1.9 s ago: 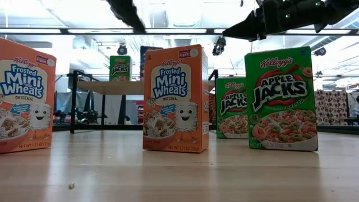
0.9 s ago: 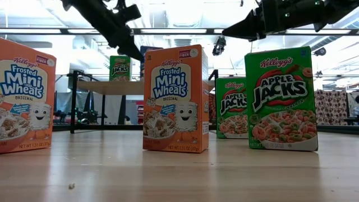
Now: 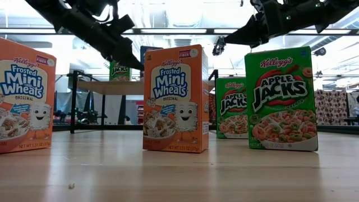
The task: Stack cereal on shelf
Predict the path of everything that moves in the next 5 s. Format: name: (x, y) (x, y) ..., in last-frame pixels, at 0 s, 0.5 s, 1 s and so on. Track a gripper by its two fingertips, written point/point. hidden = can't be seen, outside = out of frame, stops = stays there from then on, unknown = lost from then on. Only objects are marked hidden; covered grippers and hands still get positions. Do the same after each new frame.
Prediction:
robot's left gripper: (144, 69)/(144, 69) (147, 63)/(147, 63) (146, 62)/(146, 62) (148, 64)/(148, 64) (136, 64)/(136, 64) (140, 63)/(140, 63) (140, 61)/(140, 61) (145, 62)/(145, 62) (141, 62)/(141, 62) (150, 58)/(150, 58) (145, 53)/(145, 53)

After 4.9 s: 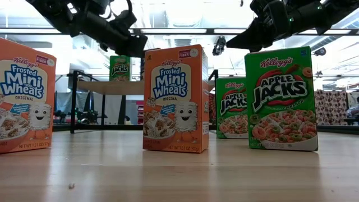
robot's left gripper: (145, 56)/(145, 56) (154, 52)/(154, 52) (157, 59)/(157, 59) (157, 58)/(157, 58) (159, 59)/(159, 59) (160, 50)/(160, 50) (146, 22)/(146, 22) (123, 39)/(123, 39) (119, 43)/(119, 43) stops
robot's right gripper: (226, 44)/(226, 45) (226, 44)/(226, 45) (226, 44)/(226, 45) (226, 44)/(226, 45) (226, 45)/(226, 45) (226, 45)/(226, 45) (226, 45)/(226, 45) (220, 43)/(220, 43) (195, 29)/(195, 29) (176, 34)/(176, 34) (159, 34)/(159, 34)

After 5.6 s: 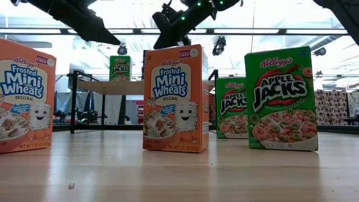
robot's left gripper: (119, 43)/(119, 43) (119, 43)/(119, 43) (119, 43)/(119, 43) (119, 43)/(119, 43) (119, 43)/(119, 43) (119, 43)/(119, 43) (119, 42)/(119, 42) (119, 42)/(119, 42) (119, 41)/(119, 41) (119, 40)/(119, 40) (126, 32)/(126, 32)
robot's right gripper: (155, 47)/(155, 47) (156, 47)/(156, 47) (165, 46)/(165, 46) (168, 57)/(169, 58) (167, 56)/(167, 56) (170, 47)/(170, 47) (205, 57)/(205, 58) (229, 60)/(229, 62) (234, 57)/(232, 65) (242, 84)/(241, 87) (235, 92)/(234, 94)

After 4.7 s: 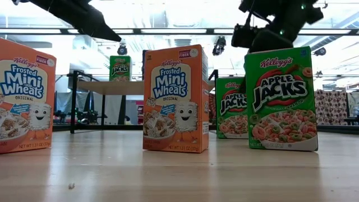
green Apple Jacks box: (236, 108) (234, 104) (202, 61) (186, 38) (184, 35) (183, 35) (157, 42) (130, 49) (113, 56) (111, 60) (111, 60)
robot's left gripper: (120, 39)/(120, 39) (129, 23)/(129, 21) (142, 28)/(143, 21) (162, 29)/(165, 21) (174, 32)/(178, 23) (177, 34)/(180, 28) (169, 23)/(171, 19) (121, 35)/(125, 33) (108, 49)/(114, 48) (107, 55)/(114, 54) (103, 57)/(113, 56)
robot's right gripper: (240, 93)/(238, 95) (232, 89)/(231, 91) (200, 45)/(199, 48) (192, 27)/(191, 29) (192, 24)/(190, 27) (192, 23)/(190, 27) (196, 7)/(194, 14) outside (204, 7)/(201, 15) (201, 15)/(198, 22) (203, 19)/(200, 26)

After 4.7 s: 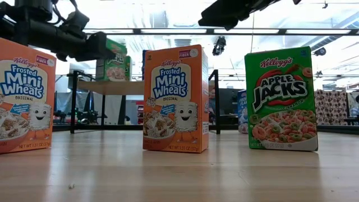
robot's left gripper: (106, 56)/(114, 56) (102, 55)/(113, 54) (108, 41)/(118, 41) (106, 26)/(115, 23) (105, 28)/(115, 25) (101, 44)/(114, 41) (105, 47)/(114, 47) (109, 47)/(112, 48) (120, 42)/(119, 44) (119, 47)/(115, 49) (119, 51)/(115, 52)
robot's right gripper: (201, 16)/(199, 23) (203, 19)/(200, 26) (204, 21)/(200, 27) (204, 21)/(201, 28) (206, 25)/(202, 31) stops

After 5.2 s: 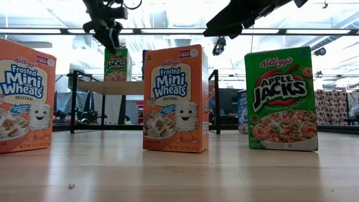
robot's left gripper: (119, 53)/(115, 54) (119, 54)/(114, 55) (117, 54)/(112, 56) (114, 47)/(109, 49) (129, 33)/(129, 33) (138, 4)/(139, 3) outside outside stops
robot's right gripper: (207, 27)/(204, 34) (207, 26)/(203, 33) (207, 26)/(203, 34) (207, 27)/(203, 34) (207, 27)/(203, 34) (216, 41)/(215, 51) (230, 43)/(232, 54) (247, 72)/(254, 77) (247, 87)/(255, 89) (246, 94)/(254, 95) (248, 95)/(253, 96)

